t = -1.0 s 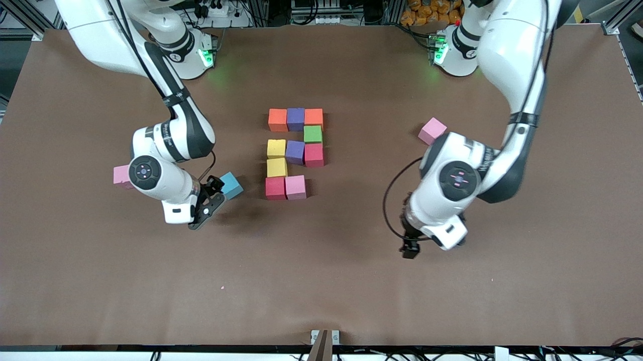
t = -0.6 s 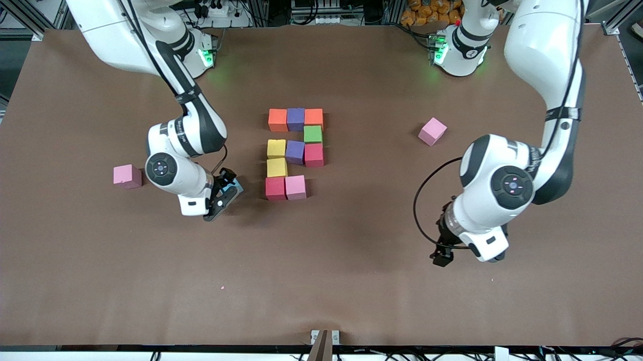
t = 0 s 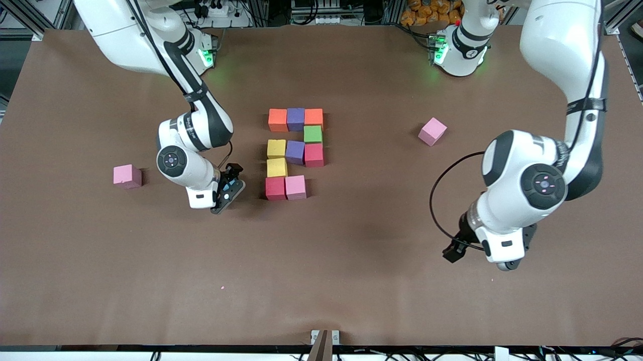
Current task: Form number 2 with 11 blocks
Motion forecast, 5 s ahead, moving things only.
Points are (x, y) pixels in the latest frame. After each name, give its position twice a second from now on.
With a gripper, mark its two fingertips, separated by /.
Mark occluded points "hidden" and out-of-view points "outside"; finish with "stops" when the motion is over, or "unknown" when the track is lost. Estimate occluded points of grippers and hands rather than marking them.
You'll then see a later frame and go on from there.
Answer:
teal block: (230, 186) (230, 186) (230, 186) (230, 186) hidden hidden (321, 189) (327, 192) (323, 189) (318, 187) (316, 187)
robot's left gripper: (448, 254)/(464, 227) (462, 245)/(483, 220) (490, 217)/(520, 200) (501, 197)/(535, 181) (509, 177)/(543, 161) (506, 159)/(542, 146) (508, 159)/(545, 149) (509, 160)/(546, 150) (501, 158)/(540, 151) (501, 158)/(541, 151) (506, 156)/(546, 155)
robot's right gripper: (219, 199)/(237, 179) (214, 195)/(232, 175) (215, 195)/(233, 176) (217, 195)/(235, 176) (225, 194)/(237, 181) (262, 189)/(271, 173) (317, 192)/(323, 176) (324, 197)/(327, 181) (323, 193)/(325, 177) (315, 192)/(317, 177) (315, 192)/(316, 177)

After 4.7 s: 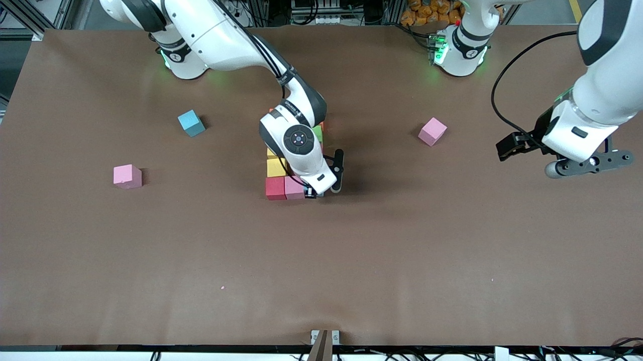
robot's left gripper: (502, 158)/(541, 151) (511, 156)/(551, 156) (517, 157)/(558, 157) stops
robot's right gripper: (315, 192)/(316, 177) (315, 193)/(317, 178) (317, 198)/(320, 173) (319, 195)/(322, 169) (300, 174)/(313, 148) (210, 177)/(236, 153) (126, 174)/(161, 160) (79, 148)/(117, 144) (35, 133)/(78, 134) (17, 138)/(59, 139) (25, 140)/(66, 140)

